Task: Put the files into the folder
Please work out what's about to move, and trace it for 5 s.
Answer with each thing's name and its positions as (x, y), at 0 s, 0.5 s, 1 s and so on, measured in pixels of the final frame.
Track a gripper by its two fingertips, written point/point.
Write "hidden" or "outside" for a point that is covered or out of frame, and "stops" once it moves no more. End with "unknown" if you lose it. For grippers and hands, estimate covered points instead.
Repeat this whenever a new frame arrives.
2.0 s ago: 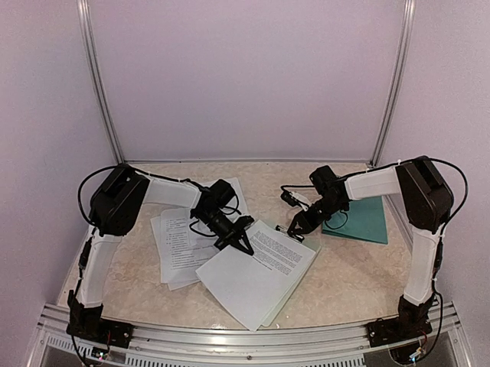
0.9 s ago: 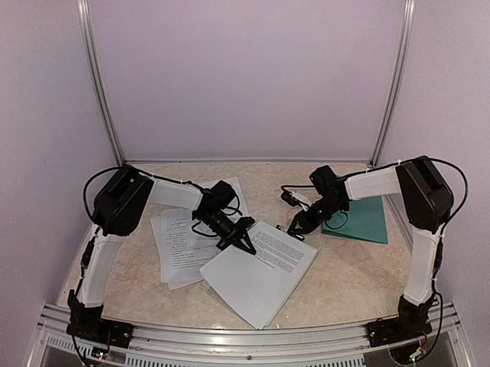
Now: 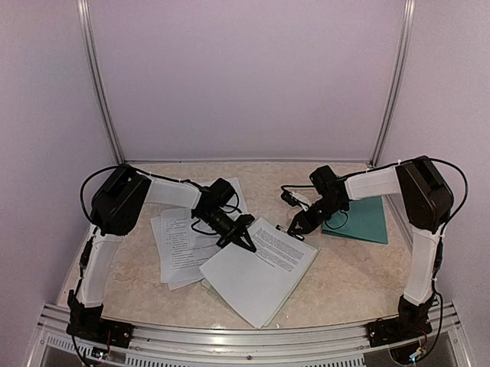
robot's left gripper: (254, 251)/(254, 251) (254, 251)/(254, 251) (256, 248)/(256, 248) (253, 251)/(253, 251) (253, 250)/(253, 250) (255, 244)/(255, 244) (253, 245)/(253, 245) (253, 244)/(253, 244) (256, 242)/(256, 242) (259, 241)/(259, 241) (254, 244)/(254, 244)

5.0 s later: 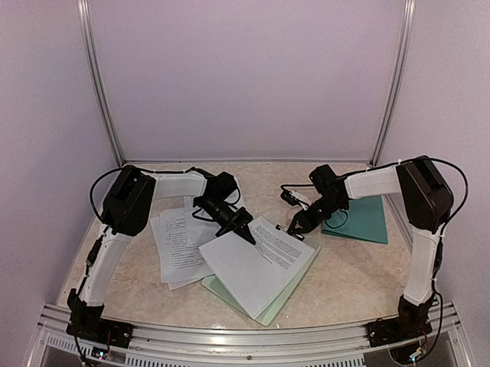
robot's left gripper: (254, 244)/(254, 244) (251, 243)/(251, 243) (254, 238)/(254, 238) (256, 238)/(256, 238) (256, 239)/(256, 239) (255, 240)/(255, 240) (255, 240)/(255, 240) (256, 240)/(256, 240) (256, 241)/(257, 239) (254, 243)/(258, 238) (244, 251)/(253, 242)

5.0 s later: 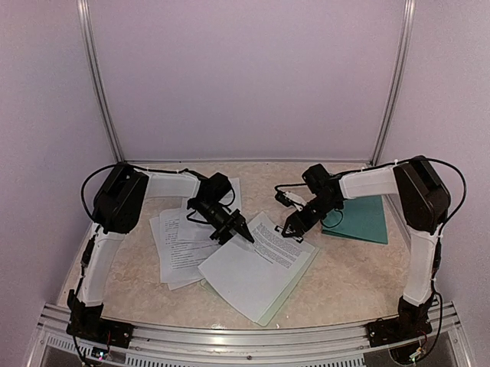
white sheet with printed paragraph: (257, 264) (259, 264) (262, 264) (265, 264) (265, 265) (263, 266) (261, 266) (259, 267) (260, 264) (268, 241) (273, 224)
light green clipboard: (261, 267) (261, 267) (261, 267) (260, 268) (260, 268) (260, 268) (260, 268) (259, 268) (260, 264) (269, 243) (274, 226)
white papers with printed list: (188, 245) (188, 245) (188, 245) (188, 245) (188, 245) (188, 245) (188, 245) (188, 245) (189, 243) (196, 237) (199, 235)
white printed papers: (211, 209) (211, 209) (211, 209) (212, 209) (212, 209) (212, 209) (211, 209) (211, 209) (211, 207) (208, 198) (205, 193)
robot's left gripper: (244, 251)/(253, 242) (246, 249)/(250, 245) (250, 247)/(250, 247) (253, 248)/(253, 248) (254, 249)/(254, 249) (250, 251)/(250, 251) (249, 248)/(251, 247) (242, 251)/(250, 245) (224, 234)/(238, 228) (209, 237)/(224, 233) (204, 244)/(215, 242)
robot's right gripper: (283, 235)/(291, 229) (284, 235)/(290, 230) (285, 234)/(288, 231) (285, 233)/(288, 231) (284, 234)/(287, 232) (284, 234)/(287, 232) (284, 234)/(287, 232) (282, 235)/(288, 230) (285, 234)/(289, 230) (296, 218)/(299, 215) (303, 201)/(305, 199)

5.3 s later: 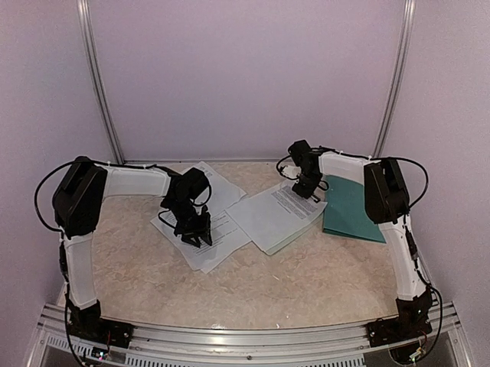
white papers with printed list: (201, 233) (192, 242) (182, 245) stops
robot's left gripper: (200, 247)/(210, 245) (181, 256)/(191, 255) (163, 230)/(187, 228) (202, 207)/(226, 209) (207, 212)/(231, 215) (208, 215)/(233, 219) (208, 215)/(233, 219) (209, 215)/(233, 219) (210, 220)/(235, 224) stops
robot's right gripper: (305, 193)/(308, 189) (308, 191)/(314, 181) (314, 200)/(339, 189) (331, 223)/(351, 235) (334, 223)/(343, 242) (329, 220)/(333, 238) (331, 218)/(334, 233) (333, 219)/(336, 233) (335, 218)/(337, 229) (338, 220)/(338, 221) (343, 218)/(343, 218)

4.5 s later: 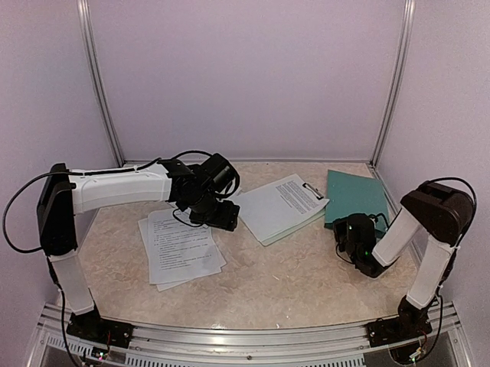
teal folder: (356, 204) (363, 202) (354, 203) (333, 218) (299, 232) (277, 237) (274, 239) stops
robot's left gripper: (212, 221)/(236, 226) (210, 222)/(234, 226) (206, 216)/(230, 220) (191, 203)/(215, 203) (176, 191)/(199, 187) (173, 191)/(196, 186) (170, 189)/(194, 185) (173, 190)/(198, 184) (165, 204)/(191, 195) (151, 225)/(173, 213) (140, 226)/(157, 211)
robot's right gripper: (338, 220)/(338, 220) (343, 218)/(343, 218) (330, 211)/(330, 211) (307, 236)/(307, 236) (281, 270)/(281, 270) (266, 279)/(266, 279) (245, 288)/(260, 266) (235, 310)/(253, 283) (254, 252)/(284, 234) (266, 212)/(292, 206) (227, 203)/(247, 197)

